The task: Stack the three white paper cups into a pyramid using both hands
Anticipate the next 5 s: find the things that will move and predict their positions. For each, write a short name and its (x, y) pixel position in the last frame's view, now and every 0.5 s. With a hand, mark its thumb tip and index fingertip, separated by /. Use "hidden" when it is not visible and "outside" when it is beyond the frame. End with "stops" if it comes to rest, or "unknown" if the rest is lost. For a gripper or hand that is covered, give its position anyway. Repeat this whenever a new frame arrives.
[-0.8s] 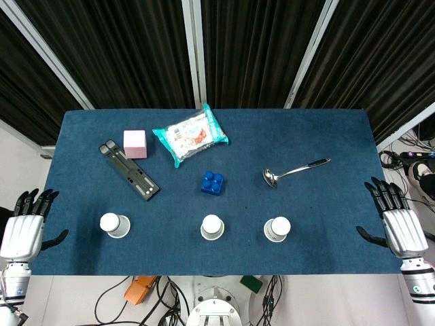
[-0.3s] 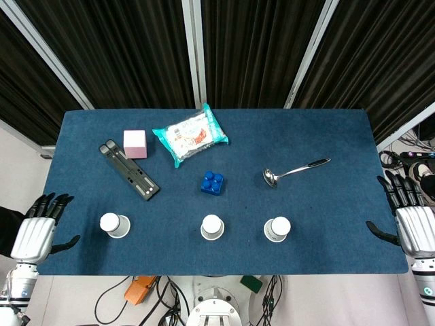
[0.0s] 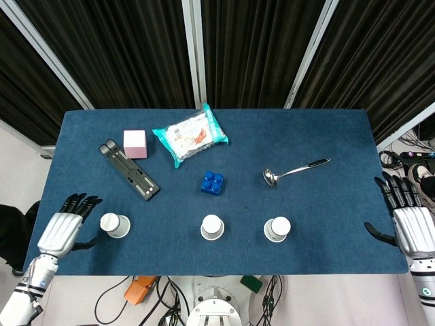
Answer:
white paper cup: (115, 225) (115, 225) (117, 224) (129, 221) (173, 223) (191, 225) stops
left robot hand: (97, 238)/(101, 200) (104, 234)/(109, 203) (108, 233)/(113, 207) (121, 231)/(127, 208) (165, 231)/(175, 208) (184, 232)/(194, 209) (184, 233)/(196, 210) (183, 235)/(196, 210) (164, 227)/(174, 196) (143, 221)/(150, 188) (127, 220)/(133, 188)
right robot hand: (365, 223)/(375, 178) (364, 223)/(373, 178) (363, 223)/(372, 178) (362, 222)/(372, 178) (364, 223)/(374, 179) (366, 223)/(377, 179) (366, 224)/(376, 179) (362, 226)/(370, 181) (324, 238)/(316, 198) (295, 239)/(278, 210) (282, 234)/(266, 211)

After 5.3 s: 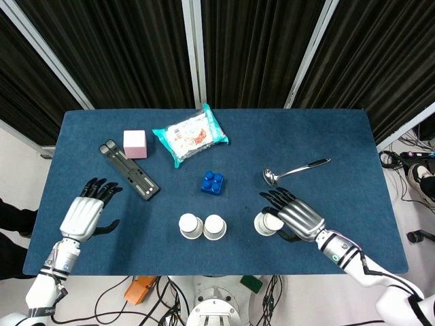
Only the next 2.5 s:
white paper cup: (268, 223) (219, 218) (197, 221) stops
left robot hand: (118, 221)/(122, 189) (106, 224)/(107, 192) (103, 224)/(104, 193) (102, 224)/(103, 193) (98, 220)/(98, 188) (88, 214)/(86, 181)
right robot hand: (277, 231)/(262, 211) (229, 224)/(210, 204) (205, 226)/(184, 208) (205, 225)/(181, 205) (235, 212)/(212, 184) (318, 201)/(313, 162)

